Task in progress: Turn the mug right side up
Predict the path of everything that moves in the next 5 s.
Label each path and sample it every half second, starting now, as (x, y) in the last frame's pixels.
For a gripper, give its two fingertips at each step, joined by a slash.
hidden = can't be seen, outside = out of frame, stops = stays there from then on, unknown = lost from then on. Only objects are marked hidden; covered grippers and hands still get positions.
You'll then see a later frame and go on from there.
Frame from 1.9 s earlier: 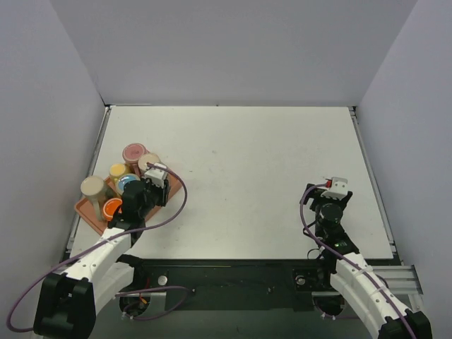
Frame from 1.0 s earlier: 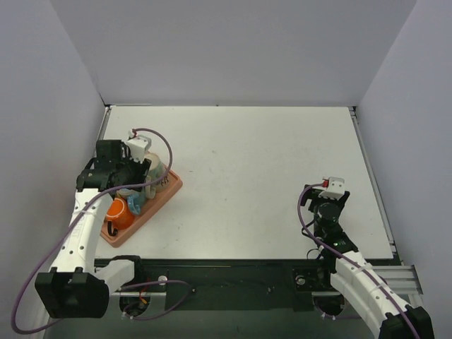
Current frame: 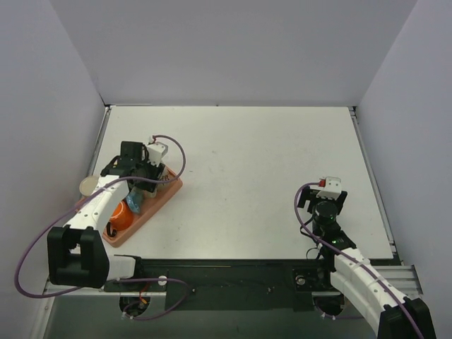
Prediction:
cream patterned mug: (153, 172) (157, 172) (160, 172) (163, 163) (176, 138) (187, 137) (193, 137) (220, 161) (298, 171) (312, 182) (314, 181)
robot's left gripper: (145, 181)/(156, 186) (147, 184)/(150, 185) (148, 187)/(153, 189) (152, 179)/(157, 180) (167, 152)/(171, 153) (178, 152)/(181, 153) (184, 157)/(187, 156) (170, 154)/(181, 157) (147, 161)/(163, 167) (143, 168)/(159, 175) (129, 174)/(149, 184)
robot's right gripper: (306, 191)/(327, 194) (306, 191)/(327, 194) (303, 185)/(325, 187) (252, 176)/(271, 173) (202, 150)/(215, 152) (194, 147)/(202, 149) (191, 147)/(191, 147) (214, 162)/(215, 162) (290, 168)/(291, 168) (301, 181)/(302, 181) (295, 180)/(309, 177)

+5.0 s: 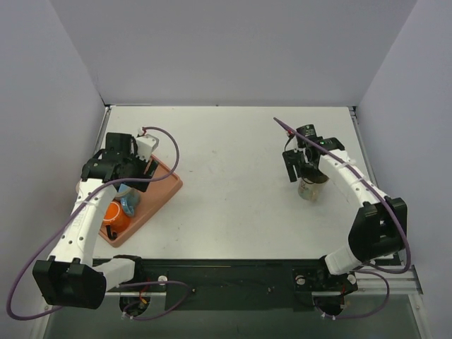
pink patterned mug: hidden (138, 159) (138, 159) (142, 158) (145, 158) (148, 165) (151, 168) (152, 168) (157, 161) (166, 151) (171, 146)
robot's left gripper: (127, 175)/(147, 184) (127, 169)/(143, 172) (129, 172)/(143, 173) (135, 173)/(140, 173) (136, 171)/(141, 171) (140, 173)/(145, 173) (143, 174)/(148, 174) (143, 173)/(147, 172) (147, 168)/(151, 166) (156, 159)/(159, 157) (162, 158)/(164, 156)
robot's right gripper: (294, 180)/(310, 176) (290, 175)/(317, 169) (286, 177)/(312, 171) (283, 179)/(309, 171) (278, 180)/(303, 172) (249, 183)/(273, 172) (203, 189)/(225, 178) (177, 182)/(199, 179) (168, 174)/(184, 179) (166, 164)/(178, 172) (171, 154)/(175, 157)

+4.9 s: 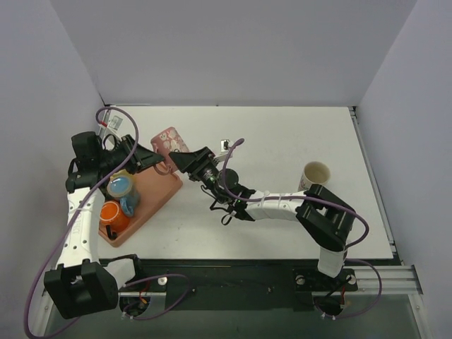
pink patterned mug: (170, 146) (176, 148) (232, 169) (272, 184) (282, 187) stops
blue patterned mug: (126, 193) (126, 193) (126, 193) (126, 193) (126, 193) (126, 193) (126, 193) (127, 194) (137, 191) (146, 185) (147, 180)
robot's left gripper: (162, 159)/(164, 157) (163, 164)/(166, 161) (136, 159)/(151, 159) (126, 170)/(144, 173) (124, 171)/(142, 175) (118, 177)/(136, 181) (114, 205)/(127, 209) (117, 203)/(129, 206) (127, 197)/(133, 199) (131, 196)/(142, 201) (137, 191)/(143, 192)
robot's right gripper: (171, 153)/(177, 157) (172, 156)/(173, 156) (222, 175)/(223, 175) (271, 186)/(272, 186) (271, 191)/(271, 191) (265, 187)/(281, 178) (270, 186)/(289, 176) stops

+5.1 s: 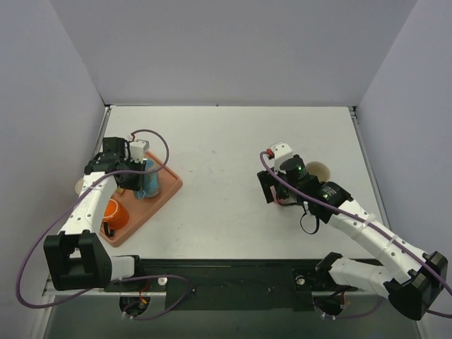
blue patterned mug: (147, 179) (157, 156) (170, 136) (185, 140) (199, 153) (230, 175) (243, 185) (247, 186) stops
robot's left gripper: (137, 186)/(143, 187) (143, 174)/(149, 174) (161, 152)/(164, 151) (174, 157)/(175, 157) (171, 160)/(176, 159) (140, 158)/(155, 161) (137, 165)/(152, 169) (137, 172)/(152, 175) (114, 182)/(135, 187) (110, 178)/(125, 181) (113, 178)/(125, 180)
robot's right gripper: (264, 188)/(284, 179) (207, 186)/(224, 178) (178, 164)/(193, 158) (172, 155)/(182, 150) (182, 156)/(183, 155) (228, 178)/(228, 178) (234, 192)/(235, 192) (235, 192)/(238, 189) (233, 188)/(244, 178) (247, 193)/(259, 184) (254, 196)/(265, 186)

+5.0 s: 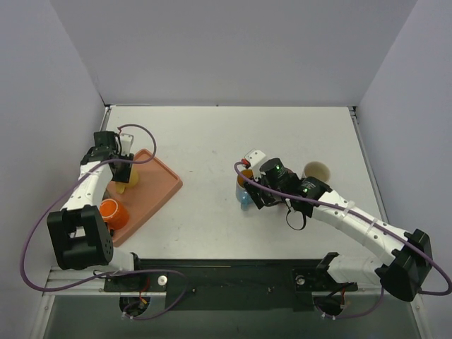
yellow mug: (126, 176) (128, 174) (139, 165) (153, 155) (166, 147) (180, 151) (215, 178) (242, 214) (242, 227) stops
robot's left gripper: (113, 178)/(126, 180) (116, 183)/(120, 184) (129, 181)/(132, 180) (145, 169)/(148, 169) (161, 165)/(163, 165) (169, 170)/(170, 170) (147, 167)/(163, 173) (129, 173)/(149, 178) (125, 175)/(146, 181) (120, 178)/(141, 185) (96, 218)/(114, 221)
robot's right gripper: (254, 196)/(265, 186) (253, 196)/(264, 186) (250, 193)/(263, 184) (207, 182)/(227, 172) (175, 154)/(193, 148) (164, 161)/(165, 161) (196, 171)/(197, 171) (227, 219)/(228, 218) (233, 238)/(234, 237) (224, 235)/(244, 222) (228, 222)/(250, 206)

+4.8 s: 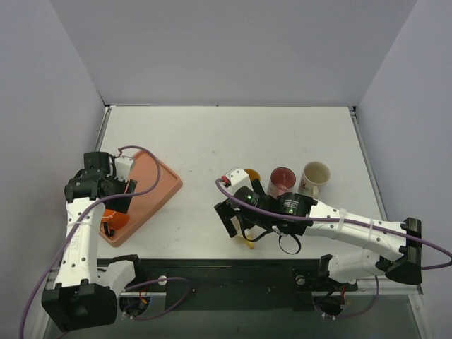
orange mug: (112, 214) (112, 214) (115, 211) (121, 199) (128, 182) (151, 153) (177, 142) (189, 140) (196, 141) (201, 145) (241, 159)
robot's left gripper: (105, 203)/(125, 208) (97, 230)/(114, 231) (105, 228)/(108, 229) (113, 223)/(116, 223) (117, 202)/(121, 202) (141, 170)/(145, 171) (169, 162)/(172, 163) (183, 163)/(185, 164) (190, 165)/(191, 166) (194, 170)/(194, 172) (167, 158)/(183, 171)
robot's right gripper: (226, 224)/(248, 208) (228, 222)/(251, 206) (231, 223)/(253, 206) (231, 220)/(255, 205) (228, 217)/(252, 201) (224, 205)/(249, 191) (230, 175)/(254, 165) (215, 173)/(236, 162) (198, 166)/(214, 153) (189, 159)/(189, 159) (227, 170)/(228, 169)

